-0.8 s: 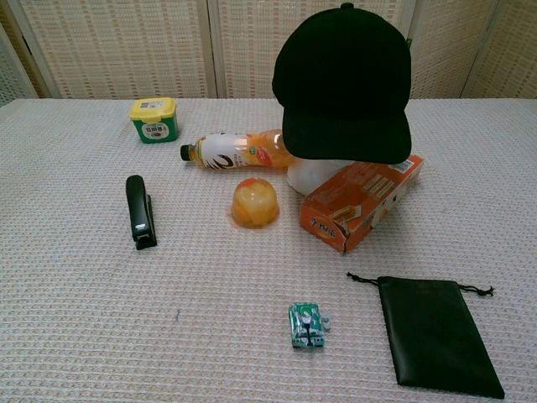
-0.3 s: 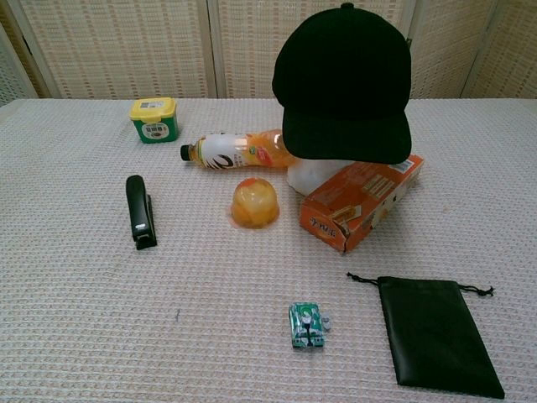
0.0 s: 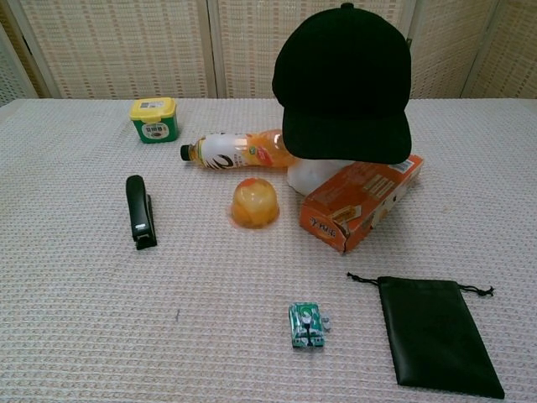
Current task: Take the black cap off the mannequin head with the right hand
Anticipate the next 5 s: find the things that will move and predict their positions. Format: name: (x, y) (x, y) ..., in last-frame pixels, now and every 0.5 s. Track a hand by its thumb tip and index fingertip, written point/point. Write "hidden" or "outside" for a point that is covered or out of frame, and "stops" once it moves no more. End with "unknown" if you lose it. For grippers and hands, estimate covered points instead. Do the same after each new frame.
black baseball cap: (344, 86) (344, 86) (344, 86) (344, 86) (347, 82) (348, 60) (359, 45) (391, 41) (446, 55) (458, 115) (462, 149)
five-fingered robot hand: outside (495, 178)/(483, 128) (415, 175)/(403, 125) (383, 175)/(373, 131) (387, 148)/(375, 121) (400, 92)/(388, 64) (420, 33)/(410, 15) outside outside (527, 136)/(507, 113) (521, 165)/(508, 141)

